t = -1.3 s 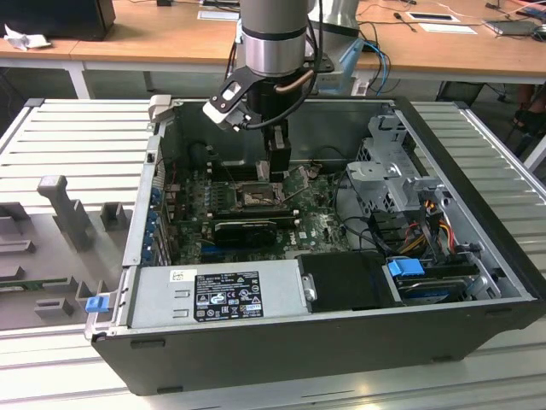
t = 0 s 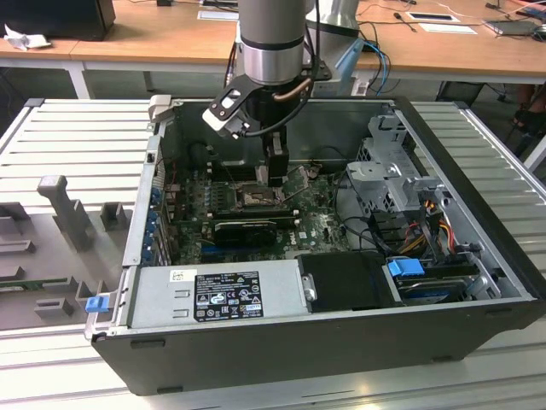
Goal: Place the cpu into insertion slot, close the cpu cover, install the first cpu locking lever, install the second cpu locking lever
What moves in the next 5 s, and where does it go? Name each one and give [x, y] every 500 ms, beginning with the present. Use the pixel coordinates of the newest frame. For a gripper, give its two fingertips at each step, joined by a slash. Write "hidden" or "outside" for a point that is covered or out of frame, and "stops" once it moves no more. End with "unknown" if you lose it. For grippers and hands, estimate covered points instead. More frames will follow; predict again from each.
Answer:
square silver CPU: [270, 175] [270, 176] [269, 177] [268, 178] [267, 179] [265, 181] [264, 183] [262, 185] [260, 187] stops
gripper: [275, 187]/[272, 169] [275, 187]/[272, 169] [274, 188]/[272, 170] [273, 188]/[271, 170] [271, 189]/[269, 171] [268, 194]/[266, 176] [266, 197]/[264, 180] [263, 198]/[261, 180] [260, 197]/[259, 180] [260, 201]/[258, 184] [259, 203]/[258, 186]

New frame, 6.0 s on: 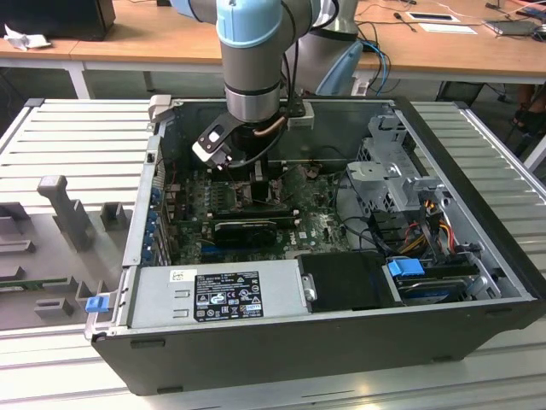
gripper: [259, 205]/[258, 188] [259, 205]/[258, 185] [259, 204]/[258, 184] [260, 203]/[258, 183] [259, 196]/[258, 190] [259, 192]/[259, 192] [259, 192]/[259, 192] stops

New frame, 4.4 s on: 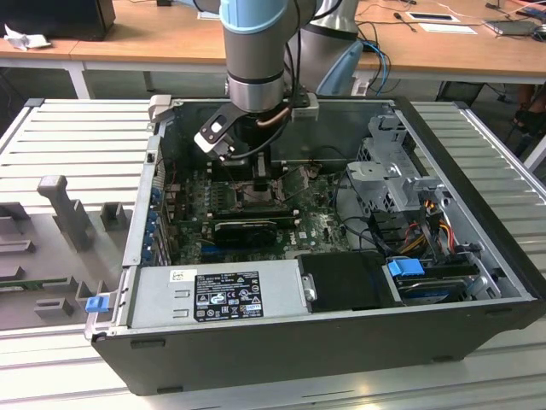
gripper: [261, 191]/[261, 191] [262, 190]/[262, 190] [262, 189]/[262, 188] [262, 188]/[262, 188] [262, 187]/[262, 186] [263, 185]/[263, 185] [263, 180]/[263, 180] [266, 180]/[266, 179] [268, 180]/[268, 179] stops

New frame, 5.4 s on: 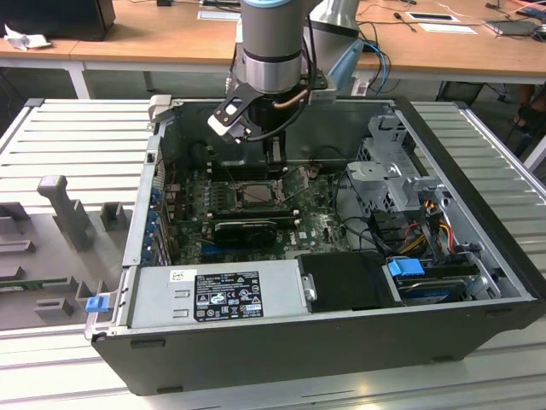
gripper: [274, 179]/[274, 179] [275, 179]/[275, 179] [276, 176]/[276, 176] [276, 173]/[276, 173] [277, 170]/[277, 170] [278, 169]/[278, 169] [283, 169]/[283, 169] [286, 169]/[286, 169] [289, 169]/[289, 169] [292, 170]/[292, 170] [295, 171]/[295, 171]

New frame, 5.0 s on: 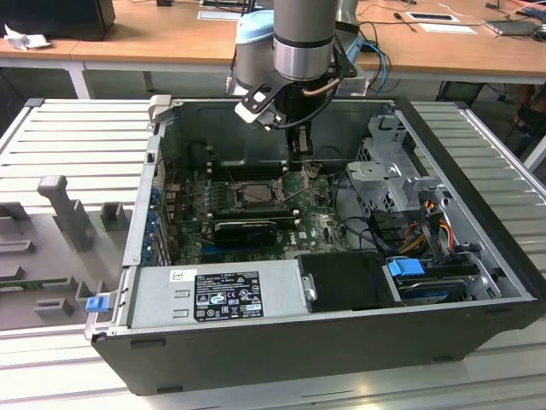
gripper: [295, 171]/[295, 171] [298, 172]/[298, 171] [302, 172]/[302, 172] [306, 172]/[306, 172] [309, 172]/[309, 172] [312, 172]/[312, 172] [317, 175]/[317, 174] [319, 178]/[319, 178] [310, 179]/[310, 178] [308, 179]/[308, 179] [304, 179]/[304, 179]

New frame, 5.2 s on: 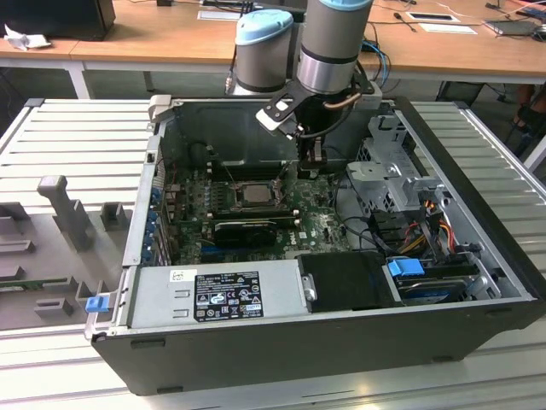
metal CPU socket cover: [284, 180] [282, 180] [282, 180] [281, 180] [280, 180] [278, 180] [278, 180] [277, 180] [276, 180] stops
gripper: [302, 179]/[302, 179] [299, 179]/[299, 179] [298, 179]/[298, 179] [297, 179]/[297, 179] [295, 179]/[295, 179] [293, 179]/[293, 179] [292, 179]/[292, 179] [290, 179]/[290, 179] [289, 179]/[289, 179] stops

